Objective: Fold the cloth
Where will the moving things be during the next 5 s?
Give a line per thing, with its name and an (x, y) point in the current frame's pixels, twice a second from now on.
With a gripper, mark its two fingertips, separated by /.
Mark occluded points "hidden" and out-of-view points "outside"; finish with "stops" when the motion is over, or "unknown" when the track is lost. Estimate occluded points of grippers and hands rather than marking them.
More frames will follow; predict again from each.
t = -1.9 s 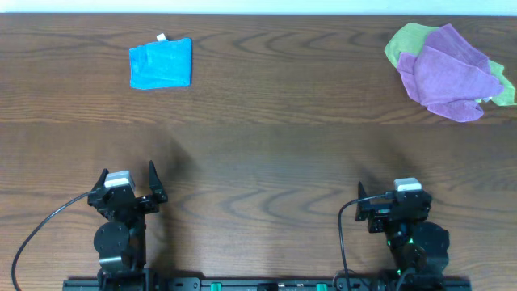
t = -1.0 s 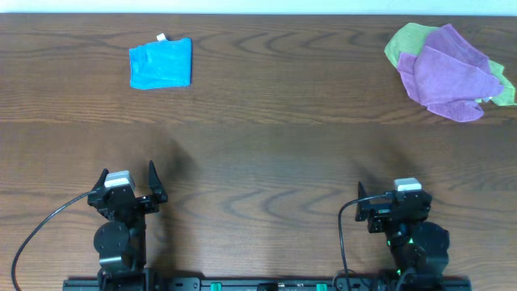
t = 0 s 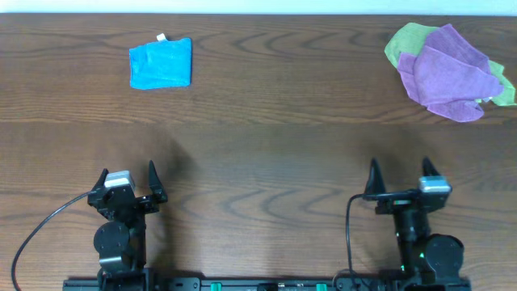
purple cloth with white tag: (452, 67) (452, 67) (452, 67) (452, 68) (452, 69) (446, 62) (440, 56) (422, 58) (352, 99) (266, 133) (266, 133)
robot's right gripper: (376, 158)/(423, 157) (404, 76)/(453, 85) (426, 41)/(467, 55) (439, 72)/(473, 88) (444, 94)/(446, 95) (453, 75)/(453, 75) (462, 54)/(462, 54) (438, 70)/(438, 70) (340, 98)/(361, 87) (329, 110)/(374, 88) (293, 119)/(325, 104)

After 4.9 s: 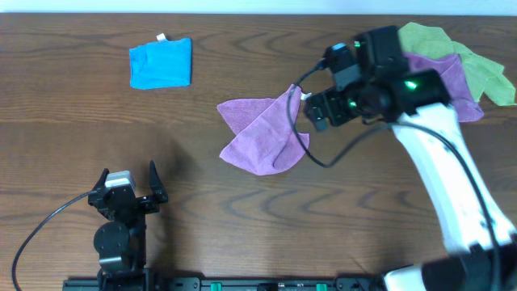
purple cloth with white tag: (266, 133) (266, 133) (266, 133) (267, 132) (269, 129) (271, 126) (276, 118) (279, 110) (281, 108) (280, 108) (303, 118)
robot's right gripper: (303, 113)/(339, 96) (266, 130)/(294, 112) (248, 160)/(269, 140) (233, 180)/(251, 151) (238, 174)/(252, 151) (247, 158)/(247, 158) (276, 111)/(276, 111) (299, 78)/(299, 78) (311, 65)/(311, 65) (276, 68)/(276, 68) (355, 76)/(400, 59)

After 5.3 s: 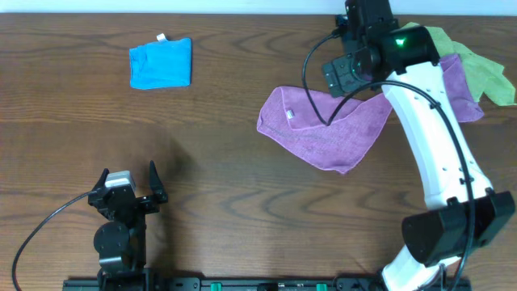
robot's right gripper: (331, 82)/(372, 65) (308, 134)/(338, 117) (291, 142)/(318, 123) (289, 130)/(312, 112) (285, 134)/(305, 116) (285, 136)/(301, 122) (281, 138)/(300, 120) (270, 115)/(275, 110) (268, 114)/(268, 114) (266, 124)/(266, 124) (265, 129)/(265, 129)

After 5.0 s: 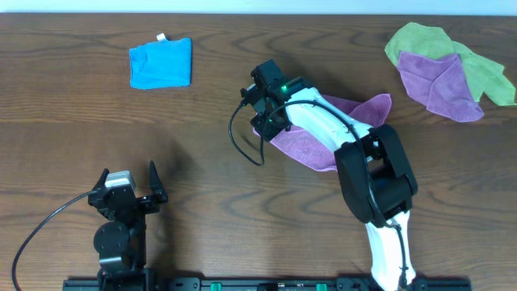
purple cloth with white tag: (322, 129) (322, 129) (322, 129) (322, 129) (322, 129) (322, 129) (309, 133) (294, 138) (280, 144) stops
robot's right gripper: (265, 129)/(265, 129) (251, 137)/(251, 137) (250, 122)/(250, 122) (280, 110)/(280, 110) (273, 118)/(273, 118) (268, 123)/(268, 123) (250, 134)/(250, 134) (225, 158)/(225, 158) (224, 160)/(224, 160) (262, 132)/(262, 132) (323, 137)/(323, 137)

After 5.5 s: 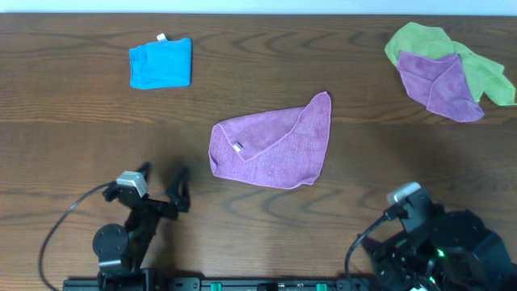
robot's left gripper: (152, 162)/(186, 170) (198, 188)/(210, 195) (203, 185)/(213, 182) (227, 152)/(245, 145) (235, 154)/(260, 148) (229, 163)/(257, 162) (233, 161)/(261, 160) (245, 158)/(271, 158) (246, 162)/(273, 161) (247, 163)/(274, 163) (243, 158)/(266, 159)
robot's right gripper: (358, 237)/(400, 211) (345, 233)/(387, 205) (331, 198)/(377, 175) (365, 177)/(418, 167) (398, 184)/(455, 185) (402, 198)/(460, 199) stops

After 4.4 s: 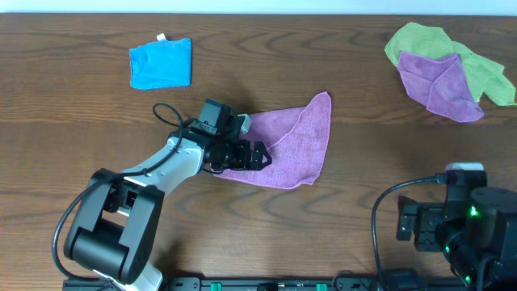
robot's left gripper: (245, 162)/(273, 162) (243, 159)/(268, 160) (242, 157)/(262, 158) (249, 157)/(266, 156) (253, 159)/(261, 158) (252, 158)/(261, 156) (259, 163)/(267, 160) (254, 161)/(262, 158) (256, 156)/(261, 154) (259, 150)/(260, 150) (247, 108)/(247, 107)

